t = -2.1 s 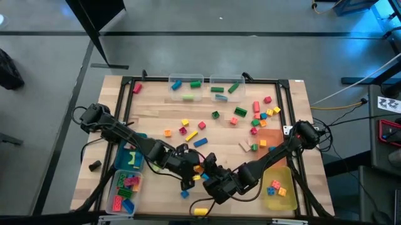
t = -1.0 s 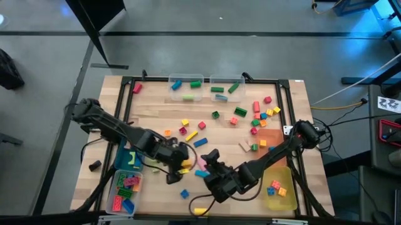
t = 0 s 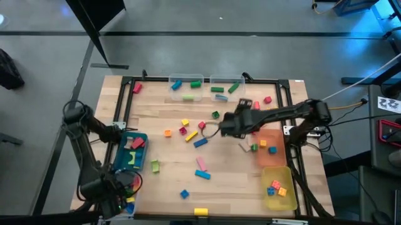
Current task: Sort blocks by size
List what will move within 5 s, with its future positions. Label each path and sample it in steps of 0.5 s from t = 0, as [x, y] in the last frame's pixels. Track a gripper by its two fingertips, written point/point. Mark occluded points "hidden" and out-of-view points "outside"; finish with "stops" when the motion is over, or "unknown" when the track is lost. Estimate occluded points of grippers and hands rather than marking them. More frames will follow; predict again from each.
salmon red cylinder block: [256, 107] hidden hidden hidden hidden hidden [239, 82] [211, 81] [196, 83] [187, 86] [187, 86]
robot's left gripper: [119, 186]/[121, 191] [122, 185]/[124, 190] [123, 183]/[125, 188] [124, 184]/[126, 189] [125, 183]/[127, 188] [135, 176]/[137, 181] [152, 144]/[154, 149] [161, 124]/[163, 129] [164, 119]/[166, 124] [168, 121]/[171, 126] [176, 126]/[178, 131]
robot's right gripper: [239, 119]/[241, 108] [248, 113]/[254, 105] [249, 108]/[258, 103] [254, 108]/[263, 104] [253, 108]/[260, 106] [254, 106]/[258, 105] [246, 93]/[250, 91] [209, 83]/[212, 81] [192, 83]/[195, 81] [190, 83]/[196, 80] [192, 82]/[198, 75]

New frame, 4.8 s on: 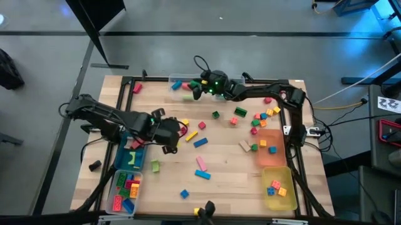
long yellow block: [191, 136] [191, 136] hidden hidden hidden hidden [216, 95] [220, 86] [220, 91] [221, 97] [221, 98]
robot's left gripper: [173, 126]/[175, 131] [185, 127]/[187, 132] [192, 128]/[195, 134] [193, 132]/[195, 138] [197, 134]/[197, 135] [213, 122]/[213, 124] [217, 94]/[218, 96] [221, 84]/[223, 86] [218, 84]/[221, 88] [209, 100]/[210, 105] [191, 121]/[191, 127]
robot's right gripper: [188, 84]/[194, 79] [205, 82]/[210, 74] [223, 90]/[228, 82] [228, 96]/[233, 87] [226, 113]/[229, 103] [225, 129]/[227, 118] [223, 145]/[225, 132] [217, 151]/[219, 139] [217, 152]/[218, 140] [217, 145]/[219, 134] [207, 146]/[207, 136]

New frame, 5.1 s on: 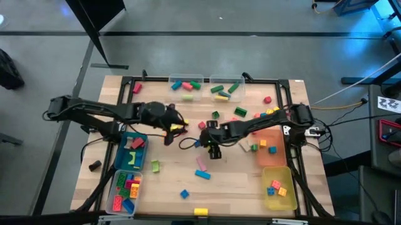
long dark blue block: [200, 142] [200, 142] hidden hidden hidden hidden hidden [229, 94] stops
robot's left gripper: [188, 125]/[188, 131] [183, 136]/[183, 141] [183, 138]/[182, 143] [182, 140]/[182, 146] [181, 147]/[180, 153] stops
robot's right gripper: [206, 146]/[205, 136] [205, 146]/[204, 136] [205, 142]/[204, 138] [214, 117]/[213, 113] [227, 89]/[228, 85] [228, 90]/[231, 83] [234, 102]/[236, 95] [221, 137]/[222, 129] [203, 160]/[206, 152] [200, 163]/[205, 157] [198, 163]/[203, 157]

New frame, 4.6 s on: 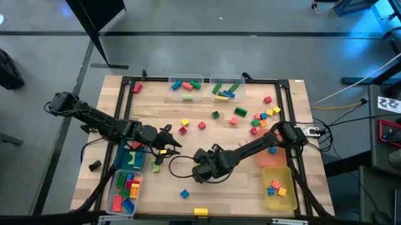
robot's left gripper: [182, 147]/[181, 153] [182, 147]/[181, 153] [182, 147]/[181, 153] [182, 147]/[181, 153] [183, 140]/[183, 145] [182, 140]/[181, 145] [177, 136]/[177, 141] [166, 126]/[168, 131] [167, 127]/[168, 132] [169, 128]/[170, 134] [170, 129]/[171, 134]
robot's right gripper: [199, 164]/[204, 158] [198, 163]/[203, 157] [199, 164]/[203, 158] [204, 153]/[206, 149] [219, 109]/[220, 106] [224, 85]/[228, 82] [221, 91]/[226, 86] [217, 95]/[221, 89] [212, 121]/[214, 112] [225, 132]/[227, 123] [233, 143]/[235, 134]

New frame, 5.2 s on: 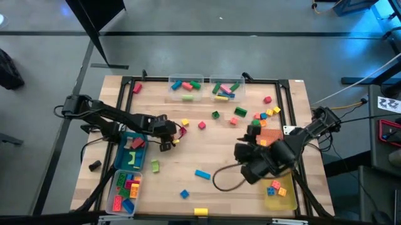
small orange studded brick: hidden [191, 137] [199, 136] [200, 137] [200, 137] [200, 137] [200, 138] [200, 139] hidden hidden hidden
robot's left gripper: [173, 133]/[174, 136] [193, 134]/[193, 138] [203, 132]/[203, 136] [203, 136]/[202, 141] [203, 135]/[202, 140] [203, 136]/[202, 141] [202, 139]/[201, 144] [202, 140]/[201, 147] [202, 139]/[200, 150] stops
robot's right gripper: [237, 148]/[238, 139] [237, 156]/[241, 147] [218, 141]/[225, 135] [199, 139]/[205, 134] [198, 140]/[204, 135] [199, 139]/[205, 134] [198, 140]/[204, 135] [200, 140]/[203, 137] [207, 136]/[211, 133] [243, 153]/[245, 149] [273, 179]/[276, 175]

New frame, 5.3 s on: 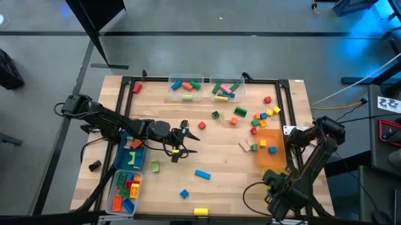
long light blue block: [202, 174] [202, 174] [202, 174] [202, 174] [211, 167] [225, 136] [223, 107] [220, 86] [220, 92] stops
robot's left gripper: [200, 141]/[198, 152] [200, 157]/[196, 166] [203, 167]/[199, 176] [202, 169]/[198, 177] [209, 165]/[208, 168] [227, 128]/[227, 131] [220, 89]/[221, 92] [218, 85]/[219, 88] [217, 84]/[220, 90] [220, 89]/[222, 95] [220, 90]/[223, 96]
robot's right gripper: [276, 186]/[279, 181] [274, 188]/[279, 181] [273, 191]/[278, 184] [277, 198]/[282, 190] [252, 185]/[257, 177] [236, 165]/[242, 158] [233, 158]/[239, 151] [232, 154]/[238, 147] [234, 149]/[240, 143] [239, 147]/[245, 142] [240, 146]/[245, 142]

